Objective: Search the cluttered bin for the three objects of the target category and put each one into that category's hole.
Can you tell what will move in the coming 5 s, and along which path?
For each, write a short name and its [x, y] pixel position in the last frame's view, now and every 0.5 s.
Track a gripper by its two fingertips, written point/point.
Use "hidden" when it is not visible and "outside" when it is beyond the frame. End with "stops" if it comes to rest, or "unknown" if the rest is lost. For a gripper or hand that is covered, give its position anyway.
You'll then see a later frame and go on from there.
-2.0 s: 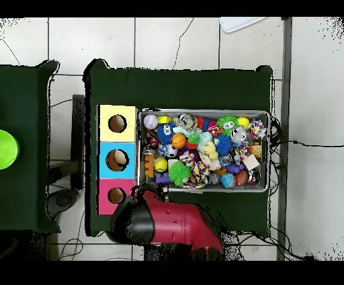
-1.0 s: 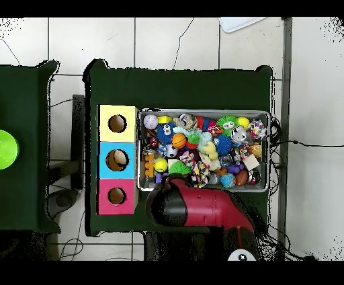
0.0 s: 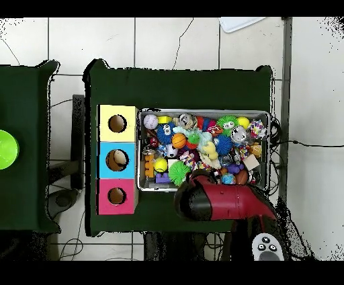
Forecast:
large polka-dot crumpled paper: [196, 169] [196, 169] [196, 169] [196, 169] [196, 169] [196, 168] [197, 166] [196, 162] [181, 156] [154, 151] [128, 142]
robot gripper: [193, 173]/[210, 173] [196, 171]/[212, 171] [193, 170]/[210, 170] [190, 173]/[205, 173] [192, 176]/[203, 175] [196, 177]/[202, 176] [196, 176]/[201, 175] [193, 173]/[199, 173] [177, 168]/[182, 168] [151, 163]/[156, 163] [126, 155]/[132, 155]

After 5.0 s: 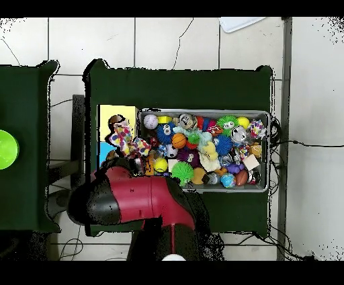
large polka-dot crumpled paper: [128, 142] [117, 124] [117, 118] [117, 117] [113, 120] [114, 121] [116, 123] [116, 124] stops
robot gripper: [126, 155]/[132, 155] [115, 137]/[120, 137] [116, 131]/[121, 131] [116, 130]/[121, 130] [114, 130]/[119, 130] [114, 130]/[119, 130] [115, 130]/[120, 130] [115, 130]/[121, 130] [115, 130]/[121, 130] [111, 130]/[124, 130] [110, 130]/[125, 131]

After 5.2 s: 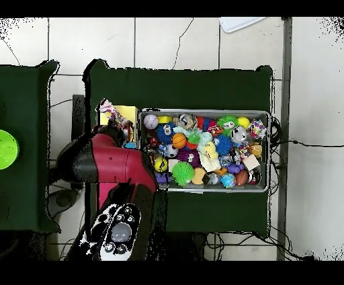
robot gripper: [110, 130]/[126, 131] [109, 132]/[125, 134] [106, 132]/[123, 134] [108, 129]/[124, 132] [124, 122]/[140, 125] [156, 118]/[172, 123] [187, 122]/[203, 127] [209, 125]/[225, 129] [220, 126]/[236, 129] [224, 127]/[240, 129] [230, 126]/[246, 127]

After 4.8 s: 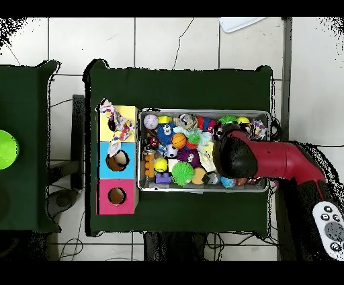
robot gripper: [225, 127]/[241, 129] [236, 123]/[252, 124] [240, 116]/[256, 116] [231, 116]/[247, 114] [229, 116]/[245, 114] [244, 118]/[260, 117] [246, 119]/[262, 117] [244, 120]/[260, 117] [243, 121]/[259, 117] [244, 122]/[260, 119] [246, 127]/[262, 123]

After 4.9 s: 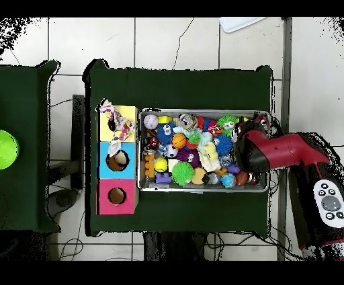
robot gripper: [245, 126]/[261, 123] [250, 130]/[265, 126] [251, 131]/[265, 127] [250, 131]/[264, 127] [254, 131]/[260, 129] [257, 134]/[262, 133] [261, 140]/[266, 140] [262, 148]/[267, 149] [254, 149]/[266, 150] [243, 145]/[259, 146] [233, 142]/[249, 143]

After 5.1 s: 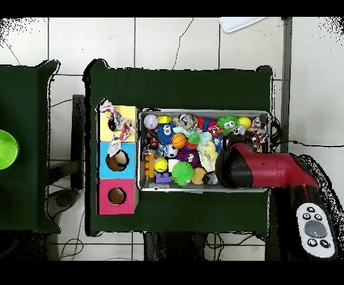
crushed silver can: [241, 134] [241, 134] [241, 134] [241, 134] [238, 131] [237, 131] [236, 133] [235, 135] [233, 135] [236, 135] [236, 135]
robot gripper: [231, 142]/[247, 143] [233, 144]/[249, 145] [245, 149]/[261, 149] [242, 147]/[259, 148] [239, 146]/[255, 146] [240, 146]/[256, 146] [245, 145]/[261, 145] [246, 142]/[262, 141] [244, 140]/[260, 138] [246, 136]/[262, 133] [247, 132]/[263, 128]

